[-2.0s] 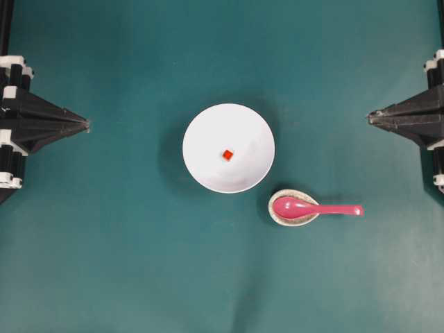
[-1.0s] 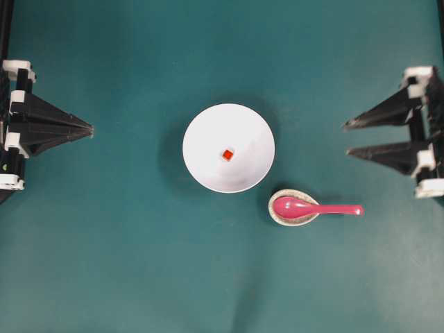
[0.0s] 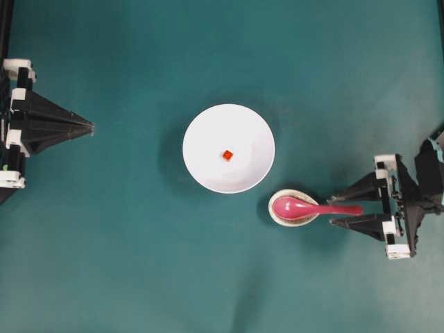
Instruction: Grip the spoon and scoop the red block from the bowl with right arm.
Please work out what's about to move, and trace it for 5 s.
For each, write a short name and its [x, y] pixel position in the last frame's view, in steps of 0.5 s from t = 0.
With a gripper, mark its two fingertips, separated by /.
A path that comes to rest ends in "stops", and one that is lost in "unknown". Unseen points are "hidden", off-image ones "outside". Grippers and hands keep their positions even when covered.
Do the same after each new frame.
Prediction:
pink spoon: [309, 208] [309, 207] [309, 207] [309, 207] [308, 206] [304, 202] [298, 172] [279, 128] [252, 140] [262, 153] [258, 151]
robot's left gripper: [81, 124]/[81, 130] [82, 118]/[81, 125] [82, 115]/[81, 122] stops
robot's right gripper: [332, 227]/[328, 190] [340, 222]/[339, 186] [339, 222]/[338, 185] [337, 222]/[337, 188] [336, 218]/[336, 195] [337, 218]/[335, 193] [338, 195]/[334, 167] [324, 139]/[321, 111] [276, 140]/[284, 127] [286, 161]/[295, 140] [281, 161]/[287, 137]

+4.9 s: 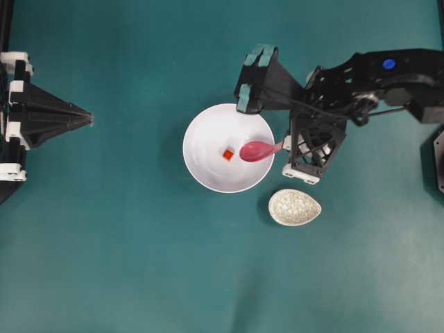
pink spoon: [262, 151] [246, 151] [238, 151] [243, 153] [240, 149] [230, 148] [219, 146] [213, 144] [220, 144] [241, 140] [248, 128]
red block: [228, 155] [222, 154] [211, 151] [219, 149] [216, 149] [206, 146] [196, 145] [192, 143] [200, 142] [221, 137] [224, 125]
robot's right gripper: [284, 161]/[290, 137] [265, 161]/[270, 137] [261, 163]/[265, 139] [264, 164]/[268, 140] [263, 162]/[267, 138] [251, 161]/[255, 136] [245, 160]/[249, 136] [233, 158]/[238, 133] [240, 157]/[244, 132] [276, 157]/[279, 131] [290, 147]/[292, 119]

